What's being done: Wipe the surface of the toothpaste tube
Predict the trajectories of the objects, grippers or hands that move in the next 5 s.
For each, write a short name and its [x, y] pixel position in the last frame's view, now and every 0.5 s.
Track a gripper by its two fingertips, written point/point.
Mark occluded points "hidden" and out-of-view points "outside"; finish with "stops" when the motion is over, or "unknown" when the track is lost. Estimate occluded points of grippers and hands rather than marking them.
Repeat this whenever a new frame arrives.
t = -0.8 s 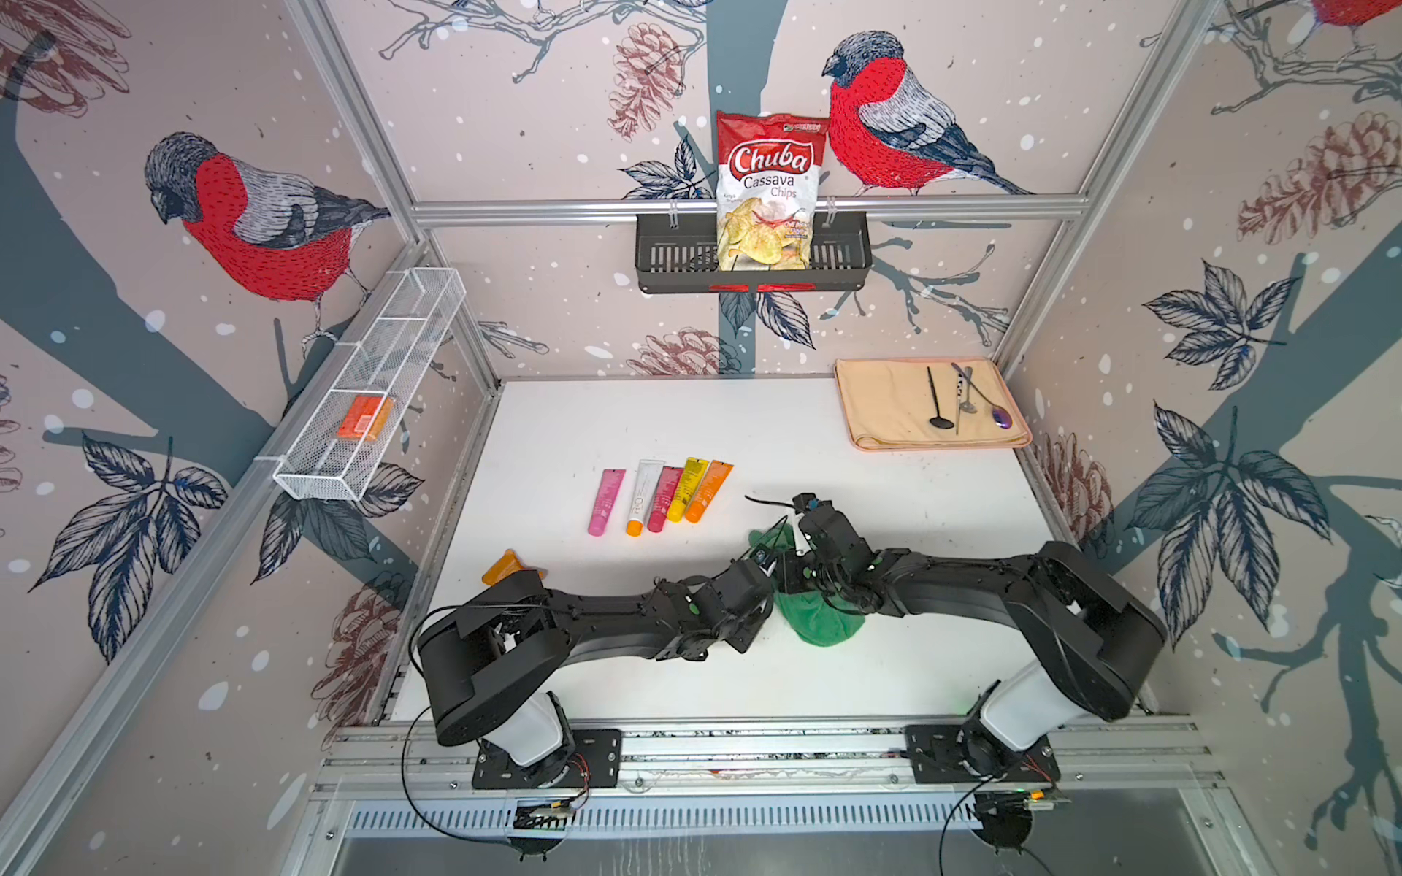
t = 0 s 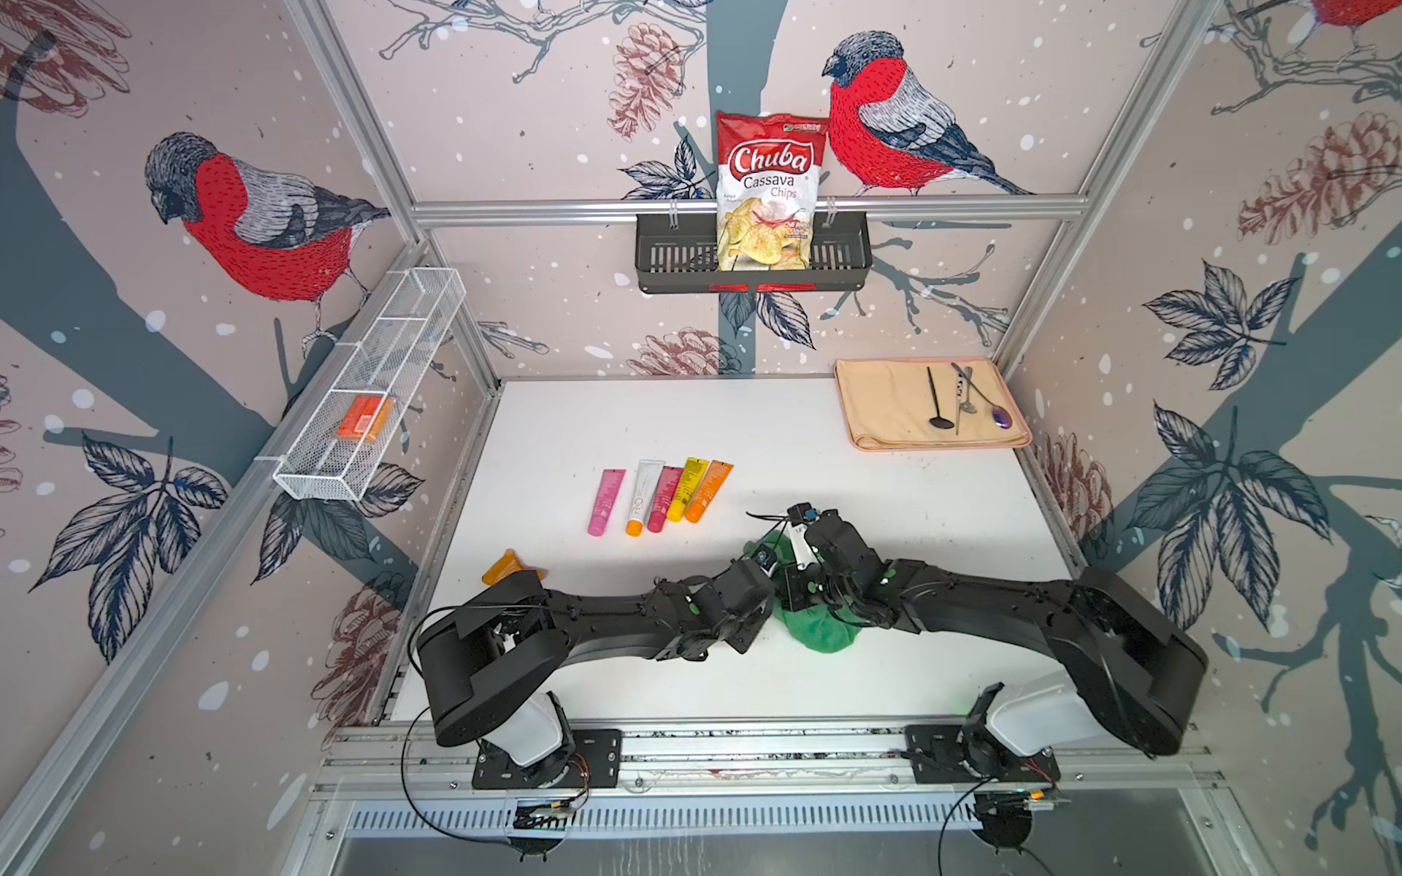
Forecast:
blue toothpaste tube: hidden hidden hidden [758, 580] hidden hidden hidden [725, 493] stops
green cloth: [808, 598] [810, 595] [825, 591] [837, 588] [837, 586] [835, 585] [837, 585] [841, 582] [877, 543] [916, 489] [914, 526]
robot's left gripper: [742, 603]/[753, 612] [738, 602]/[749, 611] [738, 599]/[750, 608] [723, 579]/[736, 585] [736, 506]/[749, 510] [710, 514]/[721, 518] [709, 509]/[721, 513] [688, 490]/[727, 501] [643, 493]/[690, 500] [630, 501]/[678, 506] [580, 490]/[633, 483]
robot's right gripper: [764, 583]/[767, 582] [763, 579]/[766, 578] [788, 561]/[791, 561] [848, 554]/[852, 555] [836, 556]/[840, 556] [823, 554]/[826, 554] [822, 554]/[825, 554] [836, 548]/[840, 548] [895, 498]/[899, 500] [926, 454]/[931, 456] [912, 507]/[943, 517]

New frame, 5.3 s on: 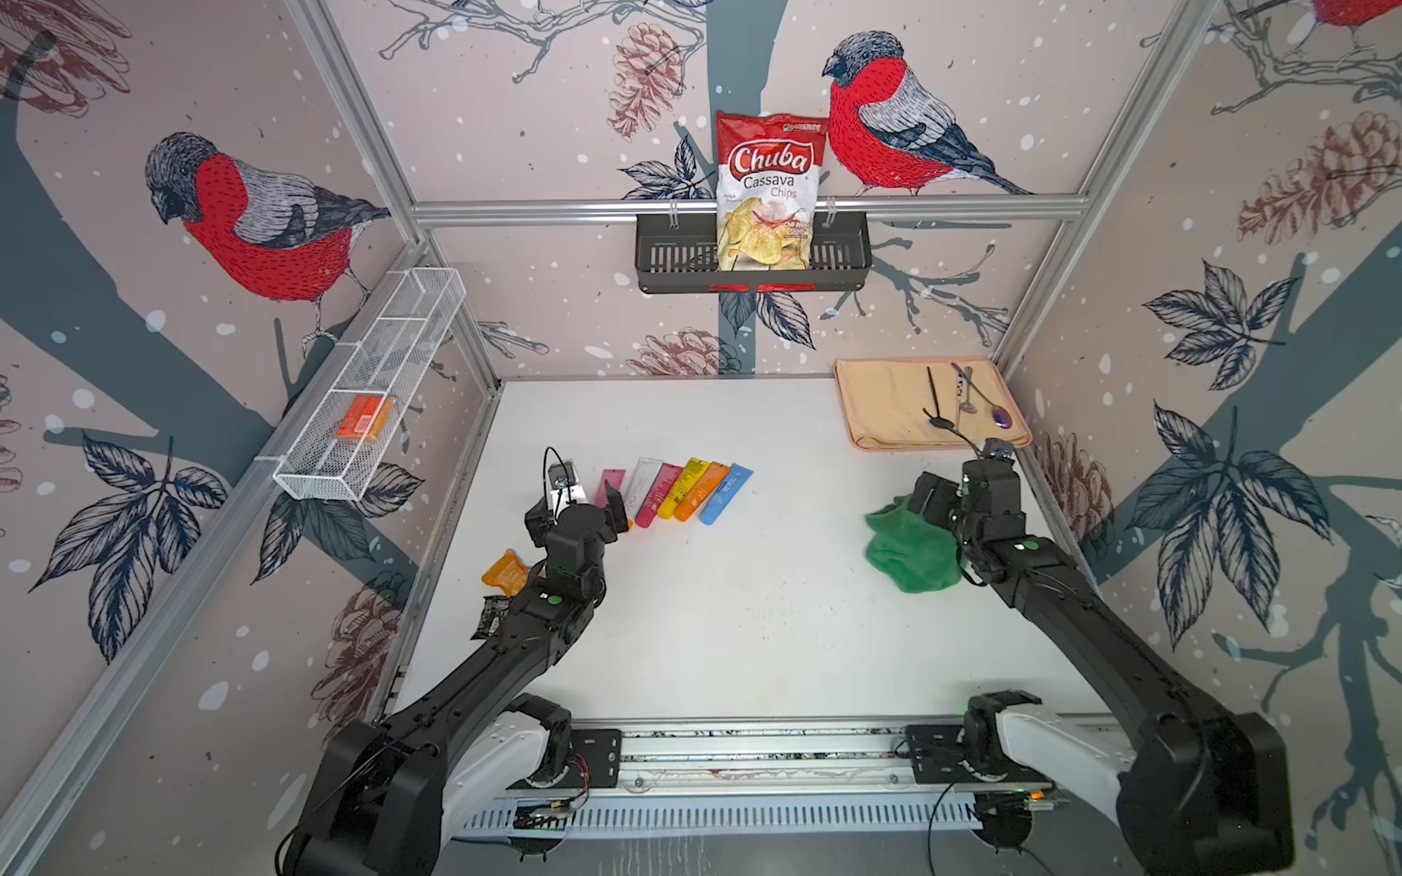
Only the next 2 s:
robot's left gripper: [547, 498]/[603, 485] [520, 523]/[577, 509] [537, 509]/[593, 502] [542, 504]/[595, 500] [538, 493]/[592, 487]
robot's right gripper: [920, 480]/[974, 500] [950, 482]/[1005, 503] [953, 498]/[1008, 518] [951, 489]/[1006, 508] [945, 482]/[1000, 501]

